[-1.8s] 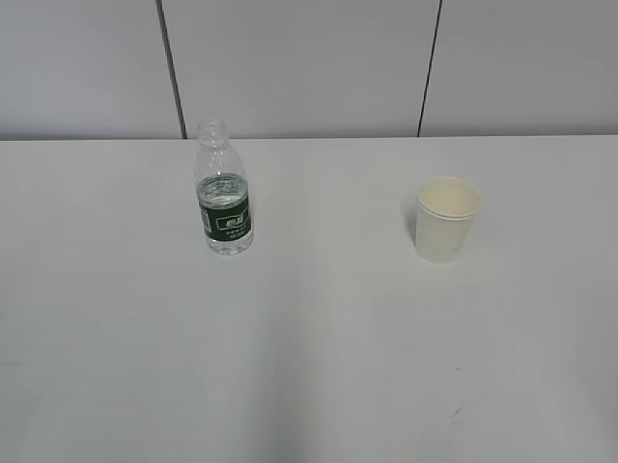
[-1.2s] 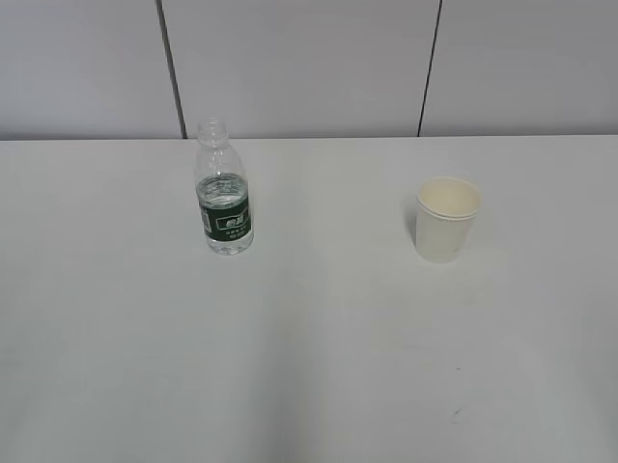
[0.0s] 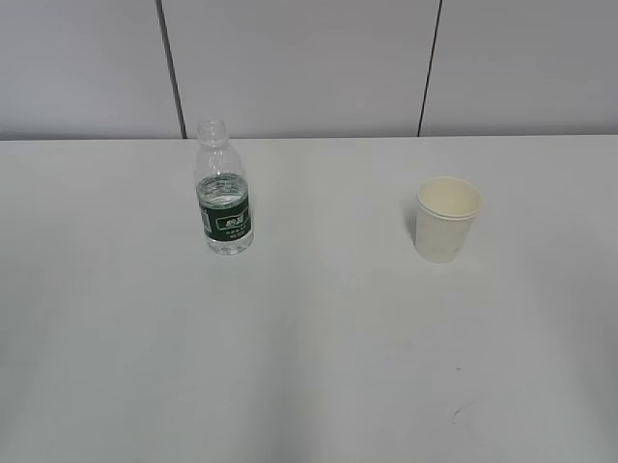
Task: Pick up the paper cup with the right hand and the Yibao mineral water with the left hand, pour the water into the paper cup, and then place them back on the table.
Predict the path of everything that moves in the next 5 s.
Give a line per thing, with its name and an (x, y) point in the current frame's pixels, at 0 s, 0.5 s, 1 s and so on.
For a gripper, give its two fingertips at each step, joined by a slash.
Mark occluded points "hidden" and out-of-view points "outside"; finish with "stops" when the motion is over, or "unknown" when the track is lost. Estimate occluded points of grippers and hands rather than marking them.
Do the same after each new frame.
robot's right gripper: outside outside outside outside (610, 173)/outside (585, 178)/outside (570, 197)/outside (550, 204)/(607, 202) (525, 219)/(578, 212) (515, 237)/(567, 230) (513, 241)/(565, 234)

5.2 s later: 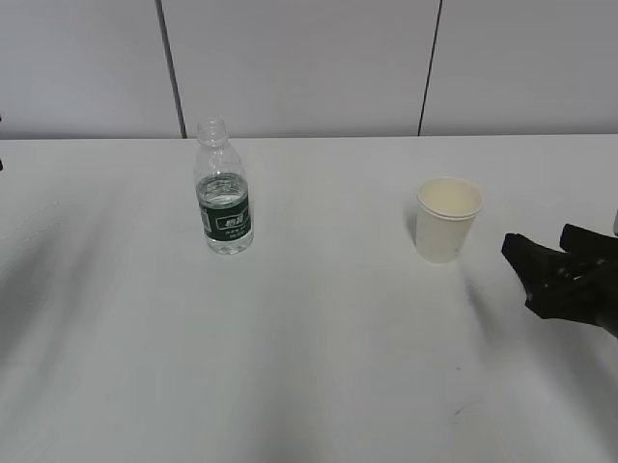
robot's right gripper: (511, 245)/(563, 237) (509, 250)/(559, 242) (478, 275)/(528, 266) (480, 265)/(530, 256) (467, 247)/(516, 234) (455, 238)/(490, 225) (466, 232)/(500, 222) (470, 227)/(521, 218) (454, 243)/(502, 232) (439, 245)/(484, 235) (429, 230)/(472, 220)

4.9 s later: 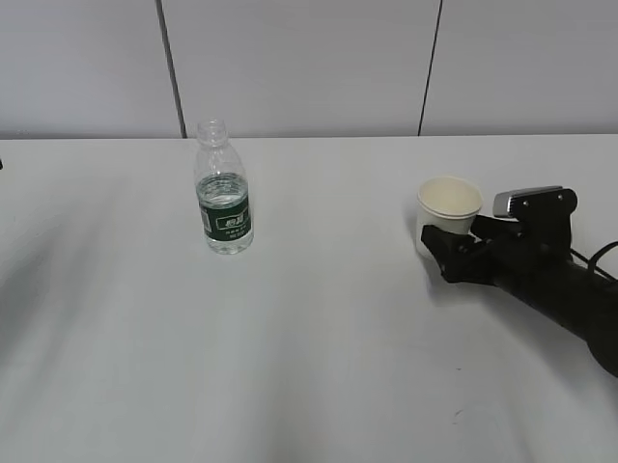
white paper cup: (447, 218) (442, 215) (437, 212) (436, 212) (436, 212) (436, 212) (436, 212) (435, 212) (429, 215) (417, 222) (386, 231)
robot's left gripper: outside outside outside outside (80, 169)/(103, 177) (133, 208)/(165, 220) (166, 195)/(201, 211) (204, 188)/(237, 205) (218, 188)/(246, 203) (224, 191)/(243, 202) (225, 191)/(244, 203)
robot's right gripper: (430, 234)/(474, 225) (410, 226)/(451, 214) (409, 222)/(449, 213) (414, 222)/(445, 214) (413, 221)/(444, 214) (413, 221)/(444, 214) (413, 221)/(444, 213) (413, 221)/(444, 213) (411, 222)/(442, 214) (402, 229)/(431, 218) (364, 245)/(386, 227)

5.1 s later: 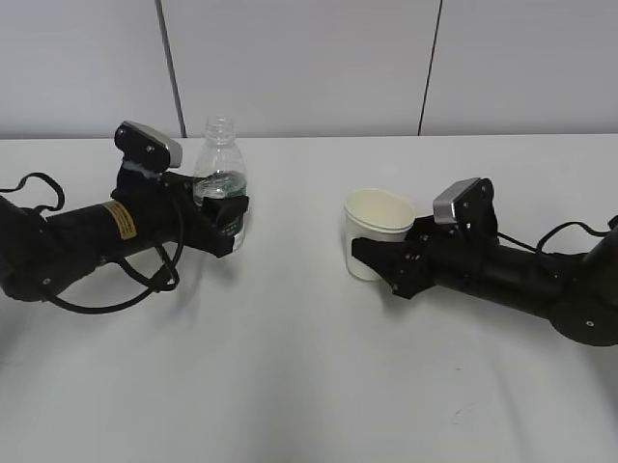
clear water bottle with green label: (219, 189) (208, 179) (194, 174) (180, 160) (174, 156) (169, 159) (164, 161) (166, 159) (164, 154) stops
white paper cup: (378, 233) (324, 240) (293, 236) (263, 228) (258, 224) (261, 224) (262, 219) (263, 219) (262, 220) stops
robot's left gripper: (224, 190)/(243, 203) (208, 178)/(226, 196) (188, 172)/(204, 195) (172, 152)/(185, 178) (178, 147)/(187, 175) (171, 149)/(178, 178) (162, 151)/(165, 180) (167, 144)/(168, 173) (165, 140)/(164, 169) stops
robot's right gripper: (357, 248)/(379, 230) (305, 254)/(325, 231) (284, 241)/(301, 221) (245, 247)/(264, 224) (245, 237)/(265, 216) (250, 239)/(270, 218) (250, 232)/(271, 210) (252, 234)/(272, 212) (252, 234)/(272, 212) (252, 239)/(272, 217) (252, 240)/(271, 218)

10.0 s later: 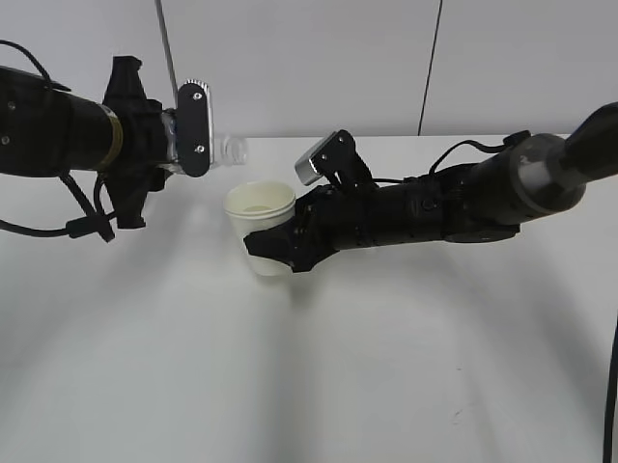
clear water bottle with green label: (166, 152) (168, 151) (170, 153) (156, 151) (134, 134) (151, 145) (158, 158) stops
white paper cup: (263, 228) (273, 211) (295, 198) (311, 183) (323, 176) (327, 169) (332, 154) (350, 149) (387, 160) (420, 177) (416, 183)
robot's left gripper: (165, 134)/(165, 164) (167, 139)/(181, 164) (173, 149)/(191, 171) (150, 153)/(171, 168) (136, 139)/(157, 146) (157, 149)/(175, 154) (162, 163)/(180, 169) stops
robot's right gripper: (253, 243)/(272, 220) (260, 222)/(283, 205) (278, 208)/(305, 195) (304, 185)/(333, 178) (306, 184)/(335, 176) (310, 179)/(339, 171) (313, 158)/(343, 152) (324, 147)/(355, 143) (367, 171)/(400, 170) (399, 177)/(431, 175) (392, 188)/(424, 184)

